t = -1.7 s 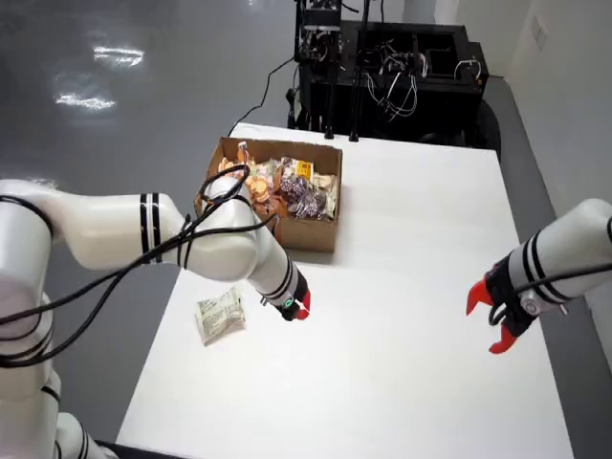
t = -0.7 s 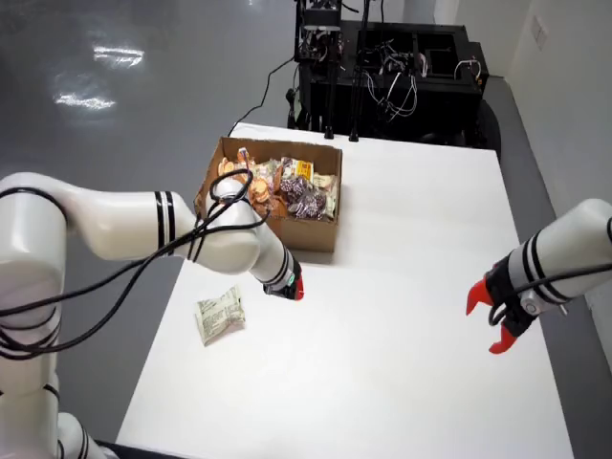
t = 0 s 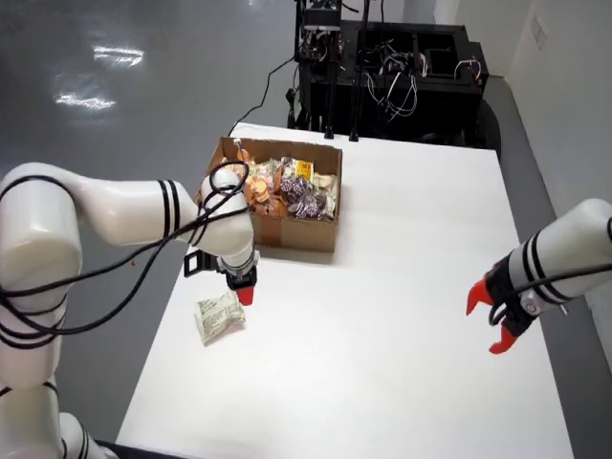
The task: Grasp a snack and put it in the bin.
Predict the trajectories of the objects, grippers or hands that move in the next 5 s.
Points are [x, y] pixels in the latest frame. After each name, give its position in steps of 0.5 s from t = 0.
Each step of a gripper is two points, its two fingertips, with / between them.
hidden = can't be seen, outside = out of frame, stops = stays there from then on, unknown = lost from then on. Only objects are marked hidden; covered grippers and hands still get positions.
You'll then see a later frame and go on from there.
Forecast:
pale green snack packet: [220, 316] [220, 316] [220, 316] [220, 316] [220, 316] [220, 316] [220, 316] [218, 314] [218, 308] [228, 290] [249, 263]
left gripper: [247, 305]/[248, 290] [232, 311]/[235, 292] [217, 318]/[221, 295] [213, 321]/[217, 296] [217, 322]/[219, 297] [222, 321]/[221, 297] [224, 325]/[221, 302] [225, 328]/[221, 308] [224, 321]/[222, 308] [232, 297]/[230, 290] [251, 271]/[250, 264]

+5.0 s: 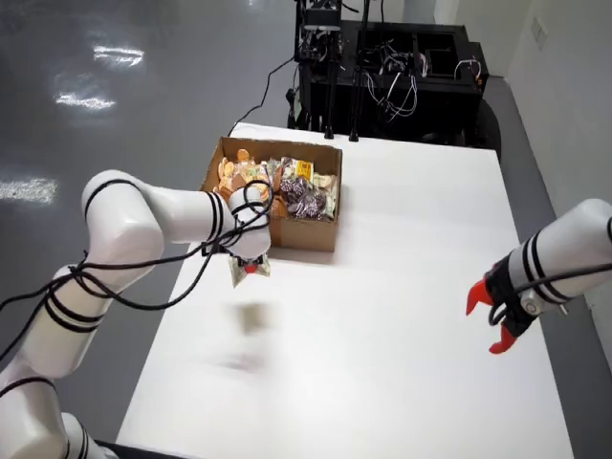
pale green snack packet: [249, 263] [271, 223] [293, 191] [305, 185] [304, 203] [303, 208] [303, 208] hidden hidden hidden [303, 208]
left gripper: [251, 271]/[250, 264] [272, 229]/[270, 223] [291, 196]/[289, 190] [302, 189]/[299, 178] [299, 194]/[296, 176] [298, 196]/[296, 178] [305, 195]/[302, 178] [327, 201]/[323, 187] [342, 235]/[340, 224] [334, 281]/[334, 272] [309, 316]/[311, 308]

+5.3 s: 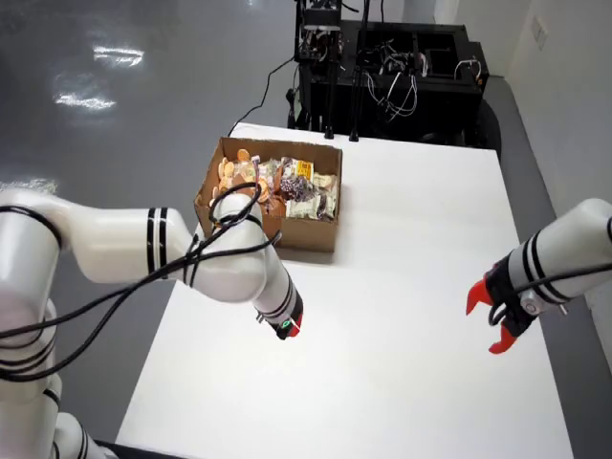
left gripper: [297, 333]/[300, 326] [301, 313]/[302, 308] [300, 303]/[301, 299] stops

